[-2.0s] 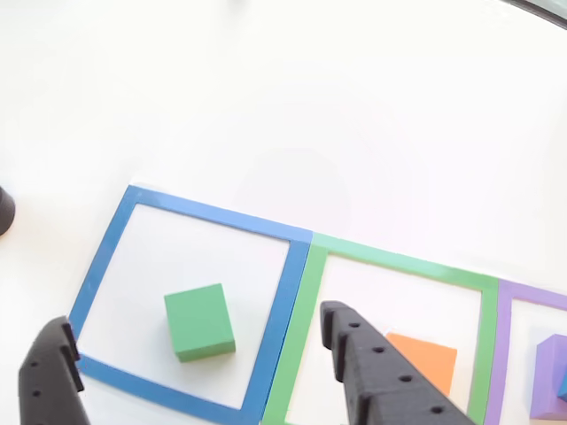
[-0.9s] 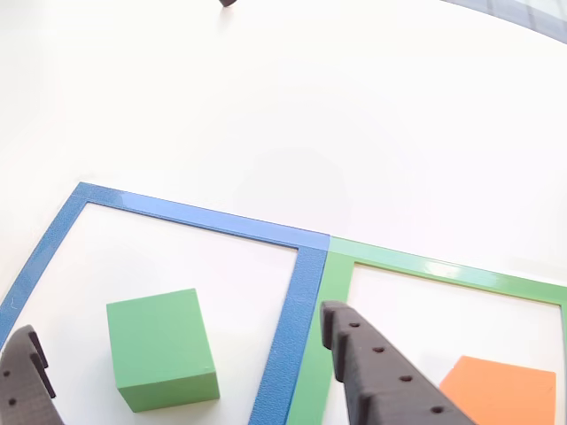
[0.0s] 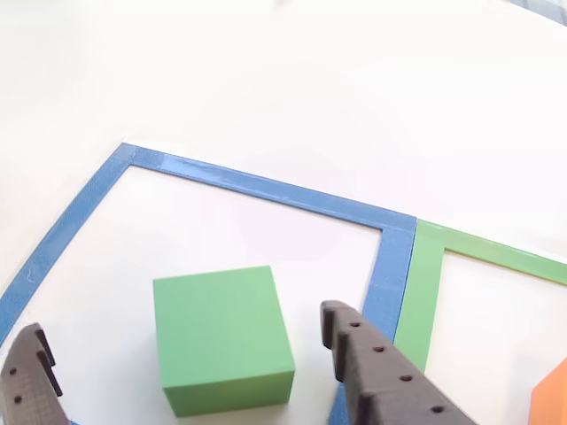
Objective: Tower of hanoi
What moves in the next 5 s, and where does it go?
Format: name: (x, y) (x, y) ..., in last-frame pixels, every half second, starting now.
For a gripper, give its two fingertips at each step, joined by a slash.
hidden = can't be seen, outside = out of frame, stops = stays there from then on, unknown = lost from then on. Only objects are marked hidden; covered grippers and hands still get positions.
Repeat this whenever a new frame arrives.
green cube: (224, 341) (253, 347) (264, 350) stops
small blue cube: hidden hidden hidden (563, 368) (520, 328) (447, 259) (423, 261) (466, 317) (519, 362) (545, 320) (553, 310)
large purple block: hidden hidden hidden (555, 357) (512, 319) (441, 257) (416, 259) (452, 319) (498, 369) (521, 337) (530, 329)
black robot gripper: (35, 325)/(329, 304) (146, 310)/(329, 303) (190, 304)/(330, 303) stops

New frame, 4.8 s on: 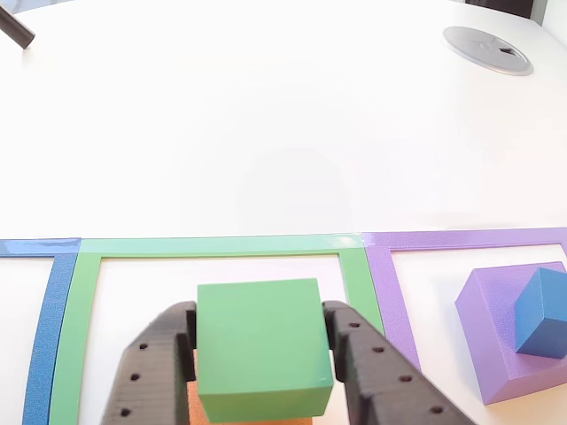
green cube: (264, 350) (264, 350) (262, 360) (253, 395) (227, 366) (187, 245) (133, 248) (74, 314) (11, 421) hidden hidden
small blue cube: (551, 313) (557, 304) (560, 308) (521, 347) (437, 324) (346, 202) (277, 185) (239, 228) (218, 333) (229, 336) (239, 339)
large purple block: (527, 331) (536, 324) (539, 327) (503, 354) (426, 320) (344, 201) (278, 185) (243, 226) (226, 331) (235, 338) (244, 345)
black robot gripper: (190, 304)/(330, 303) (190, 304)/(330, 303) (162, 305)/(329, 303) (170, 306)/(328, 303) (235, 305)/(328, 303) (273, 308)/(327, 304) (270, 308)/(327, 304) (150, 306)/(327, 304) (107, 311)/(327, 304) (113, 310)/(327, 304) (119, 309)/(327, 304)

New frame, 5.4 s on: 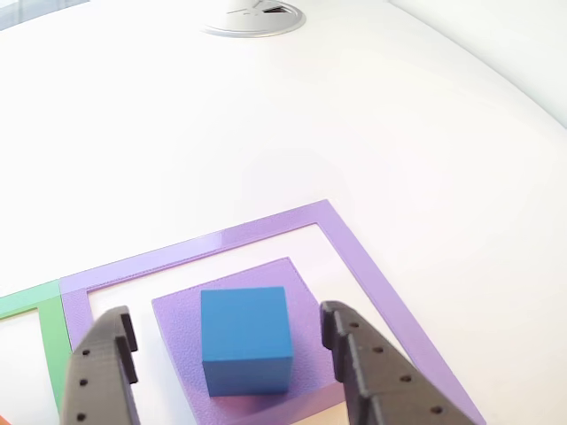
green cube: hidden hidden hidden (46, 380) (142, 205) (202, 180) (256, 210) (262, 342) (266, 414) (268, 397) (265, 379)
small blue cube: (247, 341) (258, 337) (269, 333) (278, 330) stops
large purple block: (251, 350) (266, 343) (280, 336) (296, 293) (319, 139) (364, 142) (421, 189) (468, 306) (501, 373) (509, 365) (510, 349)
black robot gripper: (123, 308)/(327, 304) (160, 307)/(328, 304) (196, 306)/(329, 304) (225, 305)/(330, 304) stops

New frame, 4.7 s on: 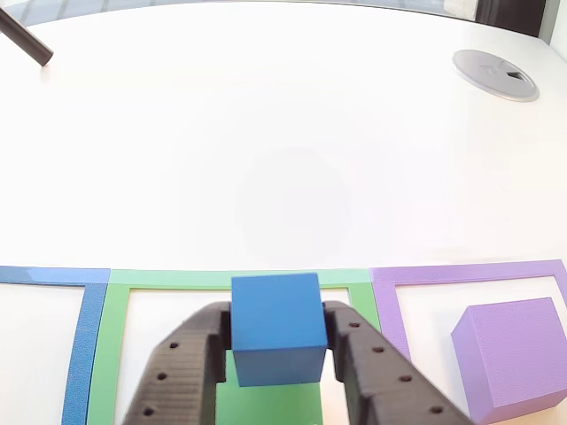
green cube: (268, 390) (263, 374) (265, 374) (270, 363) (270, 356) (228, 309) (177, 253) (126, 197) (101, 213) (52, 285) (9, 346)
small blue cube: (278, 330) (278, 330) (278, 330) (278, 330) (278, 328) (232, 288) (175, 238) (118, 189) (91, 205) (38, 281) (3, 347)
large purple block: (513, 361) (508, 342) (509, 342) (519, 332) (521, 327) (448, 271) (357, 203) (265, 135) (231, 140) (196, 191) (151, 276)
black robot gripper: (225, 305)/(330, 304) (225, 305)/(330, 304) (225, 305)/(330, 304) (225, 305)/(330, 304) (185, 304)/(330, 304) (194, 306)/(329, 304) (236, 307)/(328, 304) (277, 309)/(327, 305) (272, 308)/(327, 305) (119, 313)/(327, 304) (26, 349)/(327, 304)

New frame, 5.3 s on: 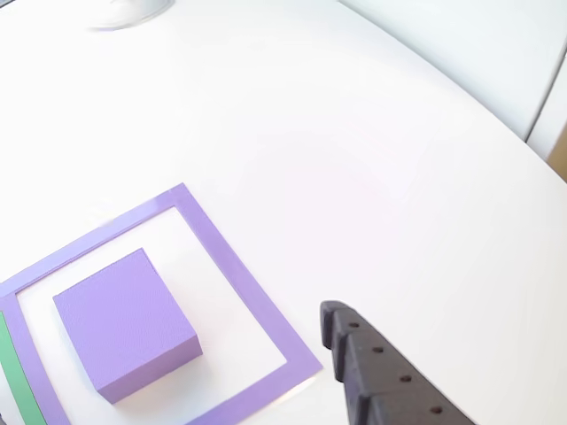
large purple block: (128, 325) (151, 336) (159, 342) (168, 338) (195, 324) (201, 320) (216, 305) (225, 296) stops
black robot gripper: (0, 390)/(327, 304) (0, 390)/(327, 304) (0, 390)/(327, 304) (0, 388)/(327, 304) (1, 342)/(327, 304) (54, 323)/(328, 304) (101, 311)/(330, 304) (118, 309)/(331, 304) stops

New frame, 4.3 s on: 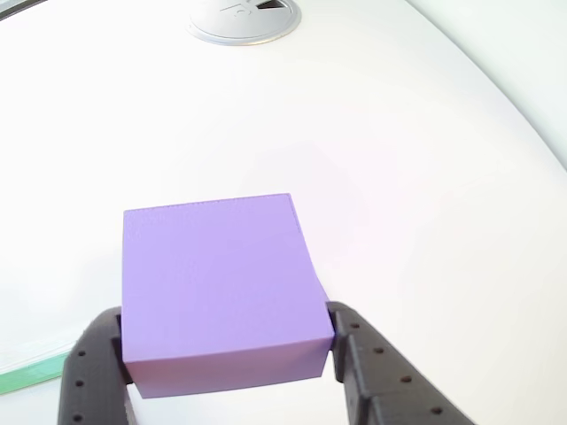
green cube: hidden hidden hidden hidden (414, 337) (494, 385) (542, 391) (564, 390) hidden hidden (524, 390)
small blue cube: hidden hidden hidden hidden (429, 338) (519, 380) (563, 382) hidden hidden hidden hidden
large purple block: (225, 296) (225, 296) (225, 296) (225, 296) (225, 296) (225, 296) (225, 296) (225, 296) (225, 296) (216, 315) (183, 320)
black robot gripper: (118, 309)/(331, 304) (118, 309)/(331, 304) (118, 309)/(331, 304) (118, 309)/(331, 304) (118, 309)/(331, 304) (118, 309)/(331, 304) (118, 309)/(331, 304) (118, 309)/(331, 304) (111, 310)/(331, 303) (82, 315)/(329, 303) (102, 318)/(328, 304)

